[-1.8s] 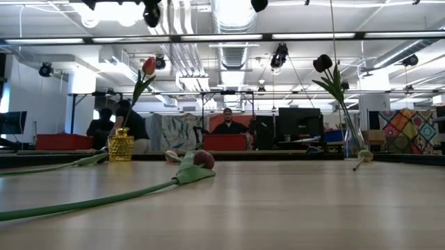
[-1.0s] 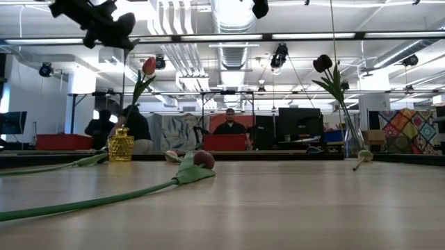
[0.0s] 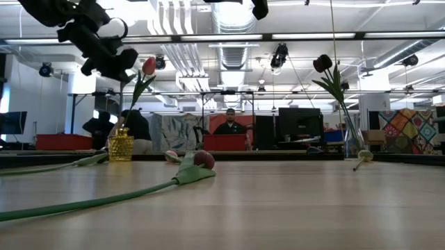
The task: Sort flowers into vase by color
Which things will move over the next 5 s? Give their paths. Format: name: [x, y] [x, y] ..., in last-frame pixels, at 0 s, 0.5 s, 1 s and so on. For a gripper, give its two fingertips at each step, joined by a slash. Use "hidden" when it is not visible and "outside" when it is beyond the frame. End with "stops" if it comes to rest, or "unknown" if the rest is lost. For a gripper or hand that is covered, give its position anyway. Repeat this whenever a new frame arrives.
pink tulip: [124, 85] [133, 87] [140, 89] stops
dark purple tulip: [73, 164] [73, 164] [73, 164] [73, 164] [73, 164] [73, 164] [73, 164] [73, 164] [92, 147] [150, 34] [188, 4]
robot's left gripper: [128, 82]/[128, 82] [126, 82]/[131, 80] [120, 74]/[126, 71] [101, 64]/[106, 59] [93, 87]/[101, 83] [73, 134]/[84, 132] [71, 156]/[86, 155] [76, 166]/[82, 166] [104, 132]/[104, 132] [157, 30]/[157, 30] outside
robot's right gripper: outside outside outside outside [246, 5]/[246, 5] [246, 5]/[246, 5] [246, 5]/[246, 5] [246, 5]/[246, 5] [246, 3]/[246, 4] [239, 5]/[240, 6] outside

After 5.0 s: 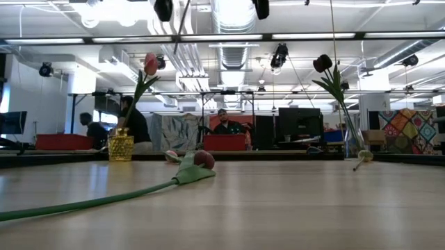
dark purple tulip: [188, 4] [211, 3] [216, 3] hidden hidden [339, 31] [353, 32] [368, 32] [370, 37] [363, 46] [358, 56]
robot's left gripper: outside outside outside outside [201, 2]/outside [197, 2]/outside [194, 4]/outside [193, 6]/outside stops
robot's right gripper: outside outside outside outside outside [331, 17]/[331, 17] [335, 31]/[335, 31] [362, 19]/[362, 19] [352, 31]/[352, 31] [348, 35]/[348, 35] [351, 47]/[351, 47]

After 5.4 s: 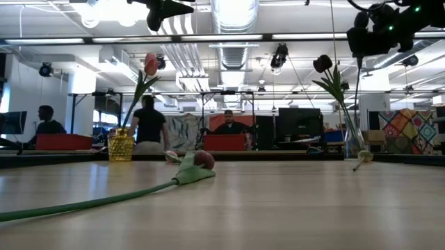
dark purple tulip: [359, 67] [361, 80] [360, 85] [356, 85] [350, 86] stops
pink tulip: [175, 159] [175, 159] [175, 159] [175, 159] [175, 159] [175, 159] [175, 159] [175, 159] [177, 160] [183, 151] [180, 93]
robot's left gripper: [192, 9]/[194, 1] [192, 9]/[194, 1] [189, 9]/[191, 1] [188, 11]/[190, 3] [188, 12]/[189, 7] [197, 47]/[197, 47] [189, 111]/[193, 109] [174, 155]/[190, 150] [176, 165]/[188, 161] [187, 156]/[188, 155] [203, 74]/[203, 74]
robot's right gripper: [352, 58]/[354, 58] [350, 62]/[356, 62] [353, 61]/[362, 63] [356, 41]/[370, 44] [349, 9]/[357, 13] [355, 2]/[355, 2] [353, 1]/[353, 1] outside outside outside outside

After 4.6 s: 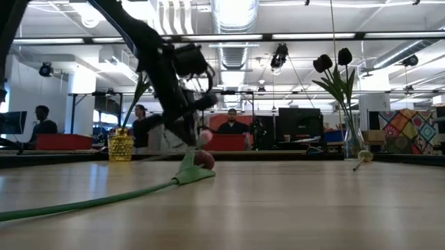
pink tulip: [184, 149] [179, 78] [169, 22] [137, 37] [125, 48] [127, 56] [130, 69] [129, 77] [129, 90] [129, 90] [137, 89]
robot's left gripper: [193, 145]/[193, 145] [204, 53]/[204, 53] [171, 19]/[171, 19] [140, 31]/[140, 31] [126, 46]/[126, 46] [129, 51]/[129, 51] [133, 66]/[133, 66] [130, 77]/[130, 77] [130, 95]/[131, 95] [124, 91]/[129, 90] [116, 81]/[121, 79]

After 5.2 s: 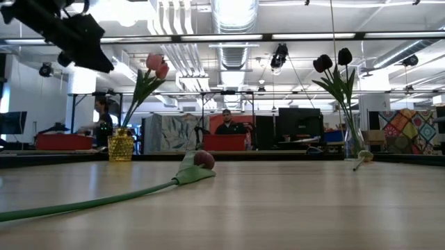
dark burgundy tulip: [147, 186] [147, 186] [147, 186] [147, 186] [147, 186] [163, 181] [203, 168] [233, 77] [288, 20] [322, 11] [330, 21]
robot's left gripper: [109, 71]/[113, 69] [100, 48]/[100, 47] [100, 31]/[100, 31] [104, 23]/[104, 23] [107, 26]/[107, 26] [107, 27]/[107, 27] [107, 27]/[107, 27] [107, 22]/[107, 22] [116, 20]/[116, 20] [127, 28]/[127, 28] [127, 30]/[127, 30]
robot's right gripper: outside outside outside [210, 51]/[211, 52] [189, 111]/[213, 125] [188, 147]/[207, 156] [197, 154]/[200, 155] [218, 59]/[218, 60] outside outside outside

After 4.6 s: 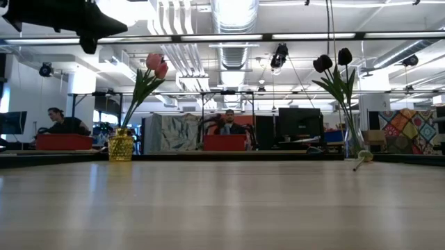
dark burgundy tulip: [327, 10] [331, 24] [335, 38] [337, 51] [337, 65] [338, 73] [340, 79] [340, 83] [341, 87] [341, 90] [341, 90]
robot's left gripper: [128, 29]/[128, 29] [127, 30]/[127, 30] [127, 29]/[127, 29] [127, 29]/[127, 29] [127, 29]/[127, 29] [127, 29]/[127, 29] [125, 26]/[125, 26] [125, 25]/[125, 25] [125, 25]/[125, 25] [133, 33]/[133, 33] [163, 36]/[163, 36]
robot's right gripper: outside outside [326, 16]/[326, 16] [328, 37]/[328, 37] [330, 46]/[330, 46] [332, 55]/[332, 54] [334, 59]/[334, 59] [330, 60]/[337, 58] [332, 52]/[341, 50] [325, 33]/[332, 33] [308, 22]/[308, 22]

